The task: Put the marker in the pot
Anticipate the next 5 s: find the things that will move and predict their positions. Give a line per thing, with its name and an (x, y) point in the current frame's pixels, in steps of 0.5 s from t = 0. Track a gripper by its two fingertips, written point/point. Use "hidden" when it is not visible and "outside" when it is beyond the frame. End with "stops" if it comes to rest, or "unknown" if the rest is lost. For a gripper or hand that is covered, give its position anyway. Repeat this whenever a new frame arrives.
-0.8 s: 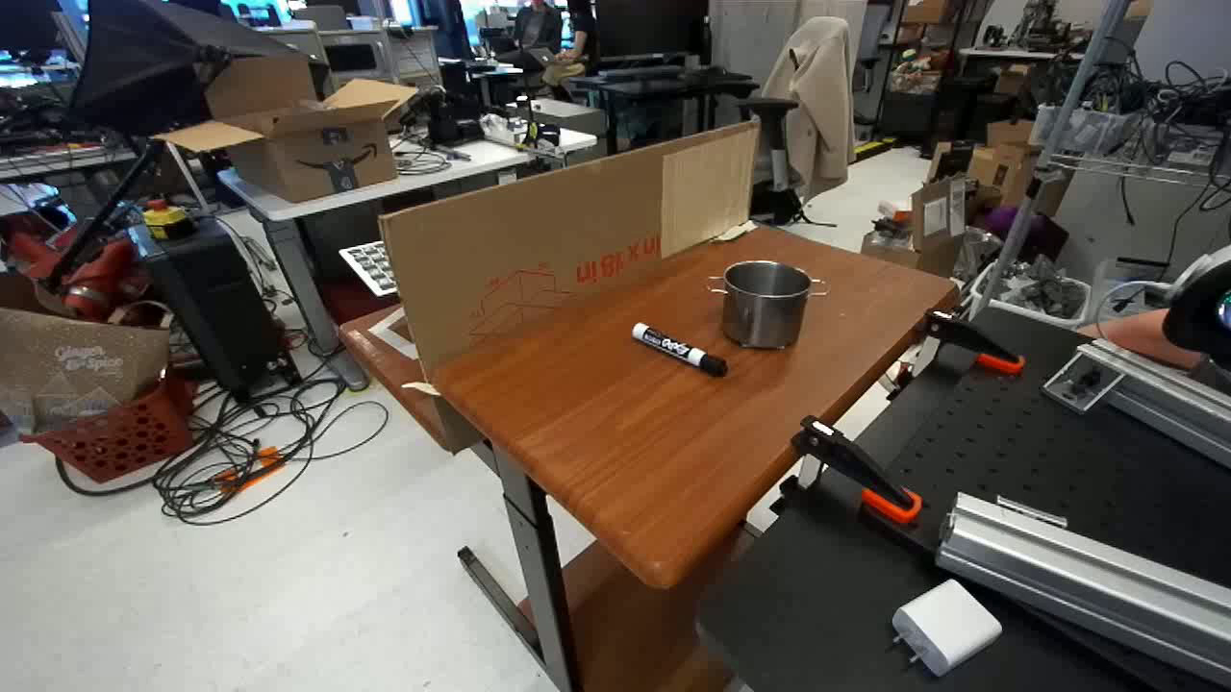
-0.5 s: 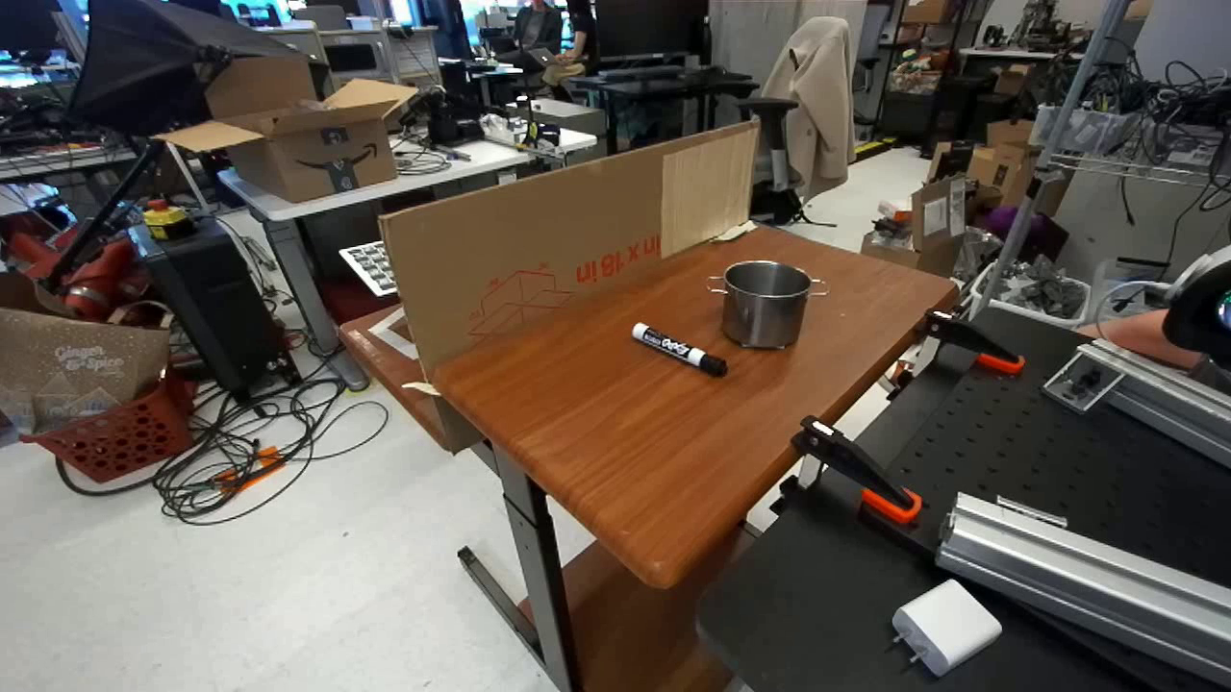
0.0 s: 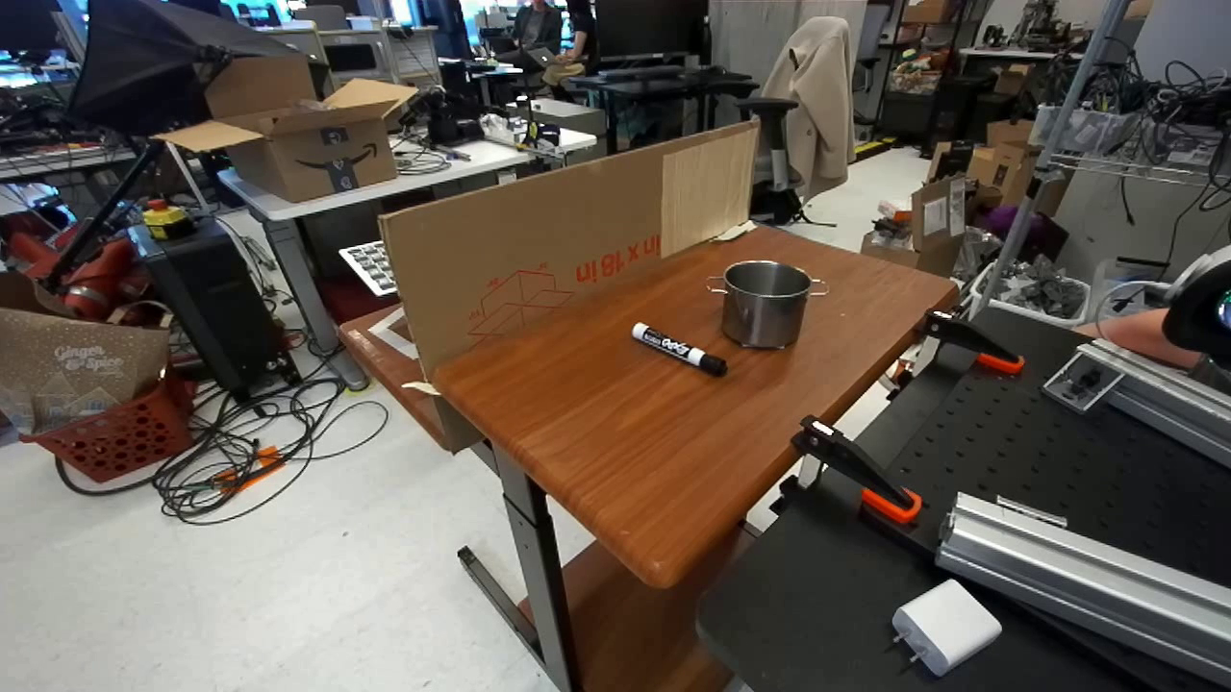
black and white Expo marker: (679, 350) (679, 350) (679, 350) (679, 350) (679, 350) (679, 350) (679, 350) (675, 353) (664, 342) (667, 261) (706, 215)
gripper: outside (839, 12)/(791, 5) (751, 104)/(691, 107) (707, 187)/(644, 197) (677, 261)/(615, 278) (669, 305)/(609, 330) (663, 324)/(615, 348) (640, 331)/(624, 338) (626, 318)/(613, 325) (625, 233)/(611, 239) (668, 178)/(654, 183)

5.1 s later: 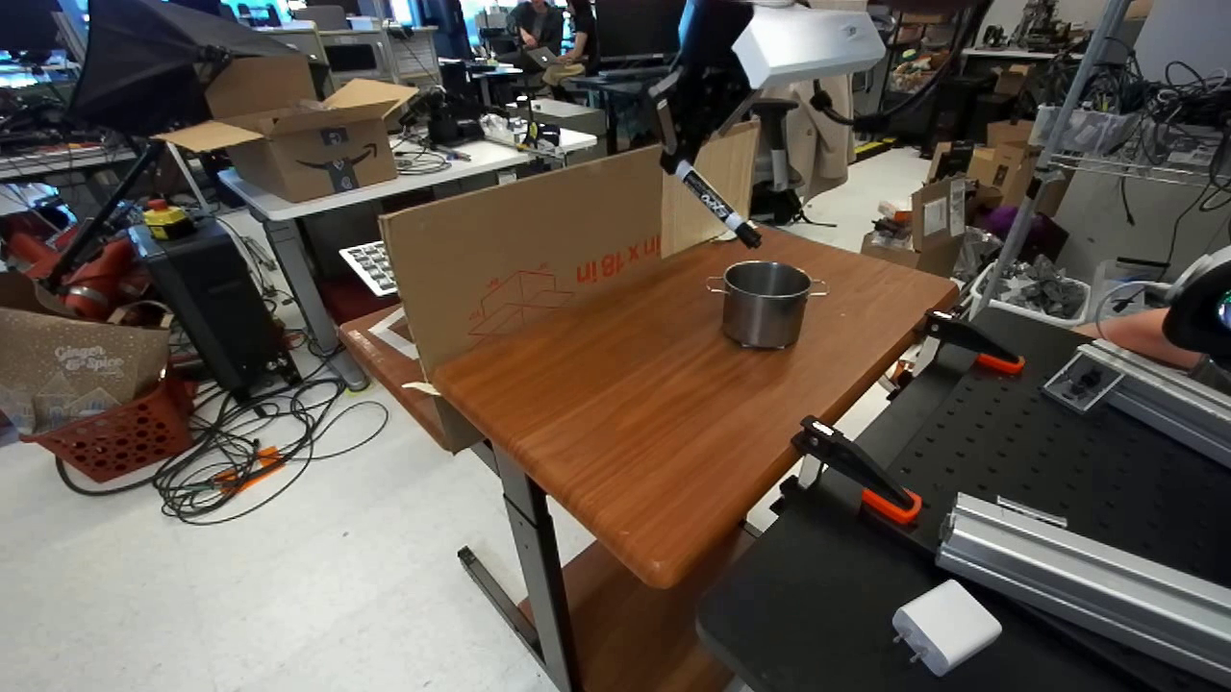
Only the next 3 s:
black and white Expo marker: (717, 204) (719, 205) (723, 219) (733, 252) (742, 278) (750, 285) (756, 290)
gripper: (679, 165)/(666, 169) (695, 142)/(681, 145) (689, 177)/(676, 181) (702, 213)/(689, 218) (711, 239)/(697, 245) (728, 231)/(682, 250) (730, 216)/(670, 239)

